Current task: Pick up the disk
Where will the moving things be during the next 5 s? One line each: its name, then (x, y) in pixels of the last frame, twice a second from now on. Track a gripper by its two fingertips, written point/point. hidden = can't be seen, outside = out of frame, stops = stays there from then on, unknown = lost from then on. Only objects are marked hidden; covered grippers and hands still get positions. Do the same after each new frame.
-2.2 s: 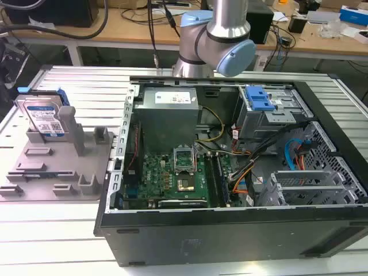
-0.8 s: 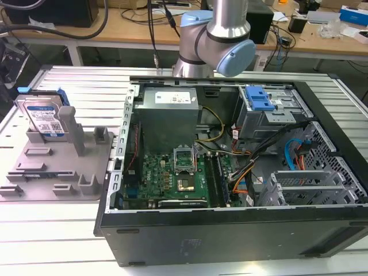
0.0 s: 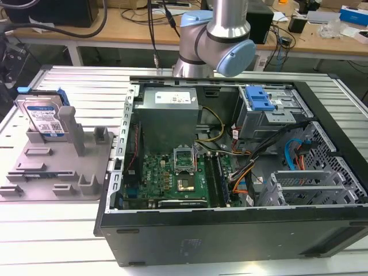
black robot gripper: (13, 102)/(2, 105) (14, 101)/(2, 104) (16, 99)/(3, 102) (21, 96)/(5, 99) (25, 94)/(8, 96) (24, 94)/(10, 93) (24, 94)/(13, 91) (23, 94)/(14, 89) (21, 94)/(15, 88) (19, 94)/(16, 87) (17, 95)/(17, 86)

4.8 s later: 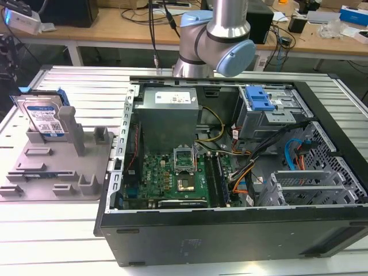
black robot gripper: (17, 95)/(17, 86) (17, 95)/(18, 86) (19, 95)/(15, 90) (21, 95)/(11, 96) (23, 91)/(10, 100) (23, 89)/(9, 100) (24, 87)/(8, 96) (24, 85)/(8, 93) (24, 84)/(8, 92) (25, 84)/(9, 92) (26, 84)/(11, 92)

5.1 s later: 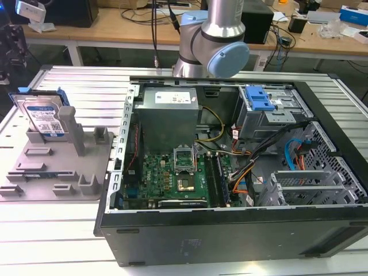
black robot gripper: (26, 85)/(11, 93) (26, 85)/(13, 94) (27, 86)/(14, 95) (28, 87)/(15, 96) (29, 88)/(16, 97) (29, 89)/(17, 98) (30, 89)/(18, 99) (30, 90)/(19, 99) (31, 91)/(20, 100) stops

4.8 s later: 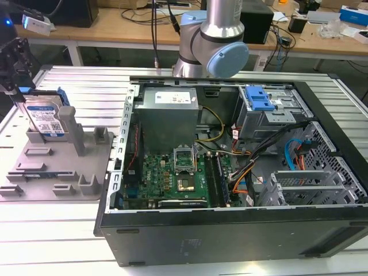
black robot gripper: (32, 93)/(21, 102) (33, 95)/(22, 104) (34, 96)/(22, 105) (34, 97)/(23, 106) (33, 99)/(24, 107) (33, 100)/(25, 108) (32, 101)/(26, 109) (32, 102)/(27, 109) (31, 103)/(27, 108) (30, 100)/(26, 106) (29, 98)/(25, 104)

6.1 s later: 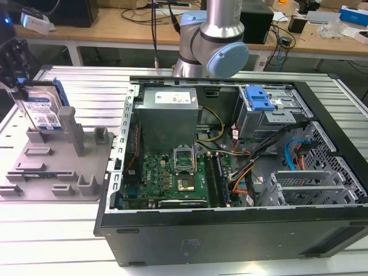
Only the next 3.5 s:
hard disk in blue caddy: (41, 106) (36, 94) (32, 83) (27, 70) (21, 56) (17, 46) (16, 44) (15, 41)
black robot gripper: (26, 94)/(22, 99) (19, 80)/(15, 86) (12, 67)/(7, 73) (8, 59)/(3, 65) outside outside outside outside

